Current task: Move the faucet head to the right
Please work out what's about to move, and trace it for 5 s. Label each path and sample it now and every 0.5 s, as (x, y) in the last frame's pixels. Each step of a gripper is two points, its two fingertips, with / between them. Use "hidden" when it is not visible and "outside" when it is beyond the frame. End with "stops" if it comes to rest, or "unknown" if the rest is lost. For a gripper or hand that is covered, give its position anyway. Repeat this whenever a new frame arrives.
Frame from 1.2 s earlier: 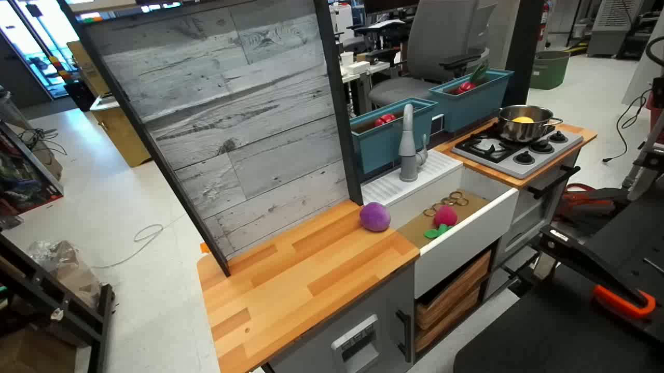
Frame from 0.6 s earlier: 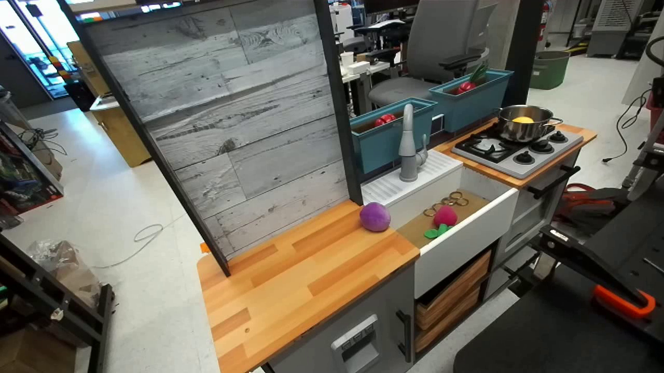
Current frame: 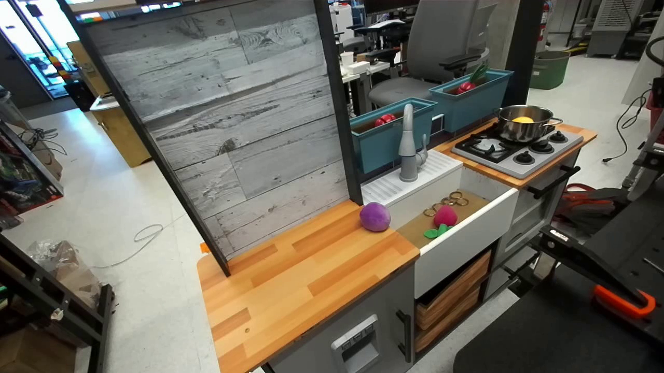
gray toy faucet: (409, 140) (409, 140) (409, 140) (409, 140) (409, 140) (409, 140) (409, 140) (409, 140) (411, 140) (418, 137) (425, 136)
gripper: outside outside outside (528, 30)/(477, 24) (469, 73)/(425, 75) (459, 104)/(420, 110) (450, 122)/(413, 129) (439, 132)/(403, 139) (440, 136)/(405, 145) (455, 133)/(420, 142) (496, 119)/(459, 129)

